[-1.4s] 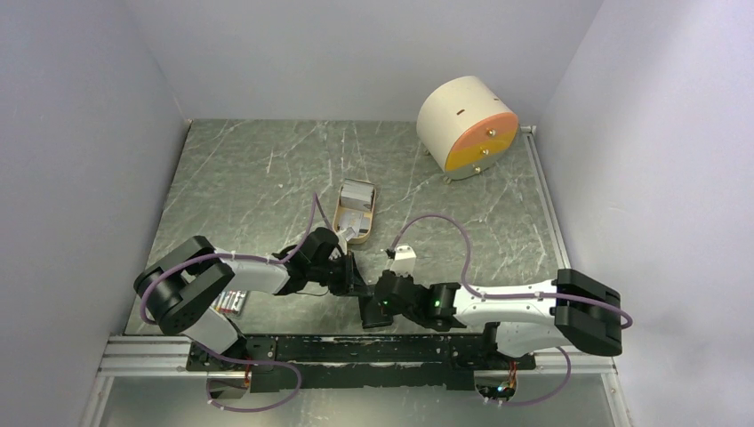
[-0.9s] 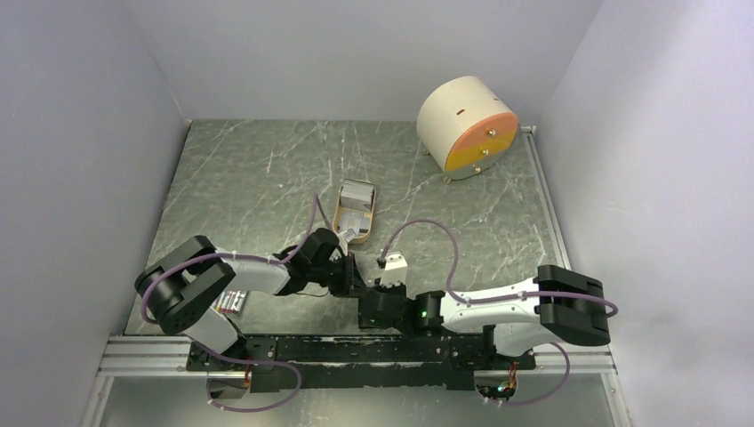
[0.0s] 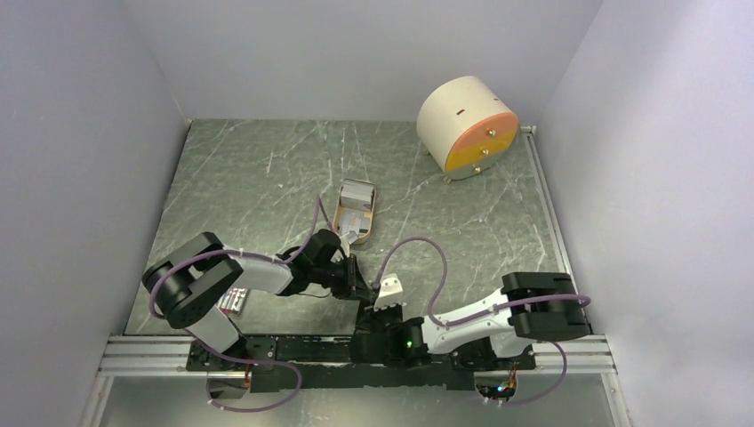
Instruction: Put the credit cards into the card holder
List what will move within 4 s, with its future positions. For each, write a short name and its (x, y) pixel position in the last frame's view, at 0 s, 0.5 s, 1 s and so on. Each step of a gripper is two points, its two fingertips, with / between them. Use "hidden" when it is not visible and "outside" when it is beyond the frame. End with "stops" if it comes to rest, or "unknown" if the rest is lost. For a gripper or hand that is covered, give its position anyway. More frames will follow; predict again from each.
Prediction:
robot's left gripper: (372, 298)/(373, 298) (374, 299)/(375, 299) (369, 280)/(375, 279) (352, 299)/(360, 297) (346, 290)/(354, 287) (317, 215)/(342, 216) (294, 221)/(319, 228) stops
robot's right gripper: (374, 308)/(375, 308) (372, 311)/(377, 309) (366, 314)/(390, 309) (373, 311)/(398, 313) (361, 283)/(379, 284) (396, 243)/(426, 244) (441, 238)/(471, 242) (444, 241)/(475, 245) (459, 233)/(489, 236)

